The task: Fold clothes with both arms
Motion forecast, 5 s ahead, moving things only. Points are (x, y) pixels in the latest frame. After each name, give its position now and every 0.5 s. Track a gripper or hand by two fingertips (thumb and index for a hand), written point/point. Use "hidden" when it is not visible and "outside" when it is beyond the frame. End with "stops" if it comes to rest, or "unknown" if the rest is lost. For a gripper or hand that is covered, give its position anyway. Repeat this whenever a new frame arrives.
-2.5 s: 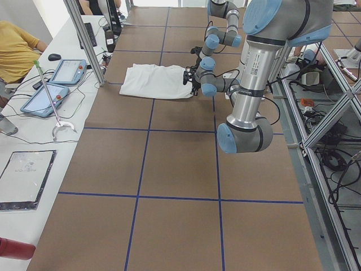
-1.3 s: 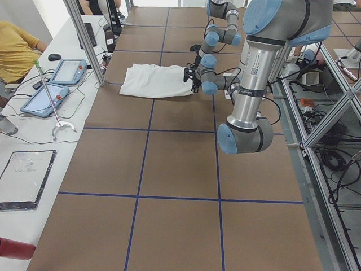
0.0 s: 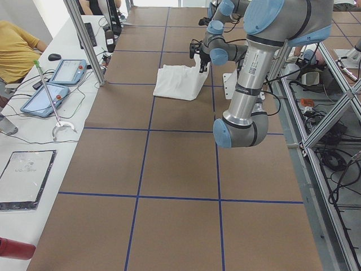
white garment: (181, 80) (179, 80) (176, 80) (174, 81) stops
robot's left gripper: (198, 73)/(198, 73) (178, 74)/(178, 74) (166, 78)/(166, 78) (158, 84)/(158, 84) (156, 87)/(156, 87) (154, 85)/(155, 80) (152, 90)/(156, 79) (152, 90)/(156, 79) (152, 90)/(156, 79) (155, 92)/(158, 81) (161, 93)/(164, 83)
robot's right gripper: (197, 55)/(198, 55) (184, 55)/(184, 55) (174, 59)/(175, 59) (166, 65)/(167, 65) (164, 66)/(165, 66) (160, 67)/(166, 63) (169, 75)/(174, 69) (166, 78)/(170, 70) (149, 73)/(154, 64) (141, 64)/(145, 56) (143, 59)/(146, 51)

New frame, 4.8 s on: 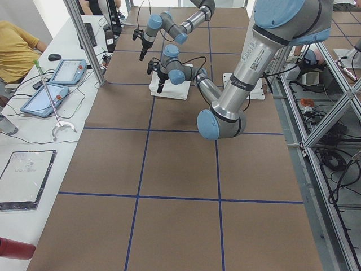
human hand on the left: outside (12, 77)/(16, 81) (14, 79)/(17, 82) (17, 82)/(20, 84) (17, 82)/(20, 85) (17, 82)/(20, 85) (17, 82)/(20, 85) (17, 82)/(20, 85) (17, 80)/(20, 83) (15, 66)/(19, 69) (14, 52)/(18, 56)
robot's left gripper: (159, 93)/(161, 83) (162, 95)/(164, 86) (156, 97)/(157, 89) (140, 99)/(142, 90) (139, 93)/(141, 84) (145, 91)/(150, 83) (139, 113)/(147, 104) (141, 146)/(148, 134) (139, 178)/(148, 162) (147, 201)/(154, 181) (152, 206)/(159, 186)
robot's right gripper: (141, 60)/(144, 52) (144, 57)/(147, 50) (145, 57)/(148, 50) (146, 58)/(149, 50) (147, 58)/(150, 50) (151, 46)/(152, 40) (155, 28)/(155, 22) (166, 17)/(165, 11) (179, 11)/(179, 6) (186, 7)/(185, 2) (190, 4)/outside

